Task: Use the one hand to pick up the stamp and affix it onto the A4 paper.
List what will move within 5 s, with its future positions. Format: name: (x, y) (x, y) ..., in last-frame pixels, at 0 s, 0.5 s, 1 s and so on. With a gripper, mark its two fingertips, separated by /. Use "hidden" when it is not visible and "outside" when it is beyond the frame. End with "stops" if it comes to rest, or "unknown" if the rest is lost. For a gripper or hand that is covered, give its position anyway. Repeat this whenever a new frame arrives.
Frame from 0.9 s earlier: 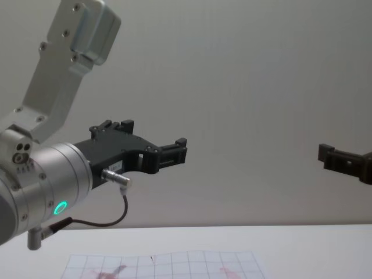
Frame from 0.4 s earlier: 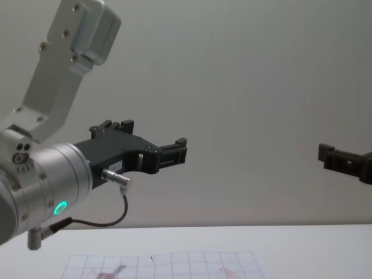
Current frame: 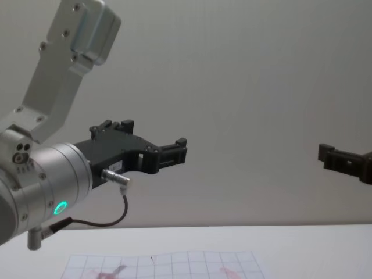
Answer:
wooden block stamp: hidden hidden hidden hidden hidden hidden hidden hidden (269, 231) (236, 259) (226, 276)
right gripper: (323, 152)/(371, 139) (350, 176)/(371, 164) outside outside outside outside outside outside (264, 232)/(279, 224) (231, 261)/(246, 253) (223, 278)/(239, 275)

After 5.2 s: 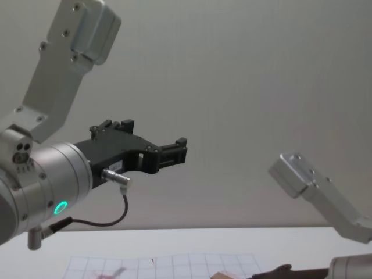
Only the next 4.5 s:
wooden block stamp: (226, 278) (228, 278) (245, 225) (322, 234) (361, 253) (370, 274) (366, 277) stops
right gripper: (223, 278)/(239, 278) (226, 278)/(242, 278) (241, 229)/(257, 221) (318, 237)/(335, 229) outside outside outside outside outside (320, 199)/(369, 185)

